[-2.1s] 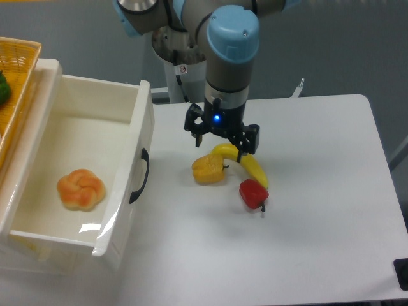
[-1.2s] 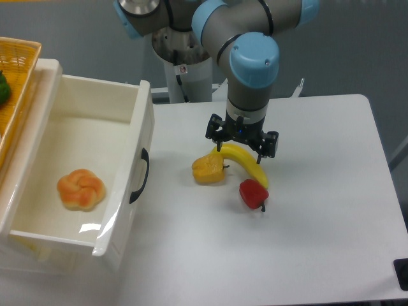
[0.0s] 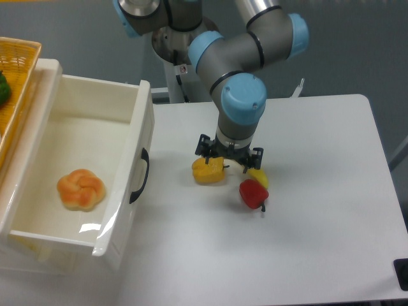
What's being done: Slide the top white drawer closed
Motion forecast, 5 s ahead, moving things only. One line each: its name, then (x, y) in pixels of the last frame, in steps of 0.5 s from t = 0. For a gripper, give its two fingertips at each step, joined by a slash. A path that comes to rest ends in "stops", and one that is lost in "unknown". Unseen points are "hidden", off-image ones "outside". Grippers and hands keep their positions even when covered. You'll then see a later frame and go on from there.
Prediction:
top white drawer with black handle: (80, 167) (80, 167) (80, 167) (80, 167) (80, 167) (77, 167) (71, 166) (63, 164) (56, 163) (51, 163) (42, 162)
orange knotted bread roll: (81, 189) (81, 189) (81, 189) (81, 189) (81, 189) (78, 189) (72, 188) (63, 187) (55, 185) (51, 185) (40, 183)
gripper: (243, 169)/(209, 160) (231, 178)/(197, 171) (216, 188)/(182, 181) (202, 199)/(167, 191) (197, 201)/(162, 193) (190, 202)/(155, 193) (183, 203)/(147, 193) (173, 202)/(138, 191) (164, 200)/(128, 188) (157, 198)/(122, 185) (147, 196)/(111, 182)

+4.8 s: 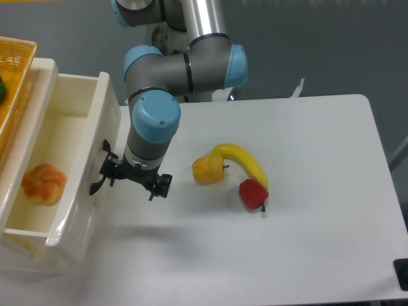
top white drawer with black handle: (45, 162) (36, 161) (31, 160) (28, 159) (26, 159) (23, 158) (20, 158) stops
orange knotted bread roll: (44, 184) (32, 182) (25, 181) (21, 180) (17, 180) (11, 179) hidden hidden hidden hidden hidden
gripper: (150, 196)/(114, 183) (139, 194)/(103, 180) (129, 193)/(93, 178) (125, 192)/(89, 177) (119, 192)/(83, 176) (113, 191)/(77, 175) (108, 190)/(72, 173) (107, 189)/(71, 173) (120, 190)/(84, 175) (162, 189)/(124, 176) (216, 181)/(180, 166)

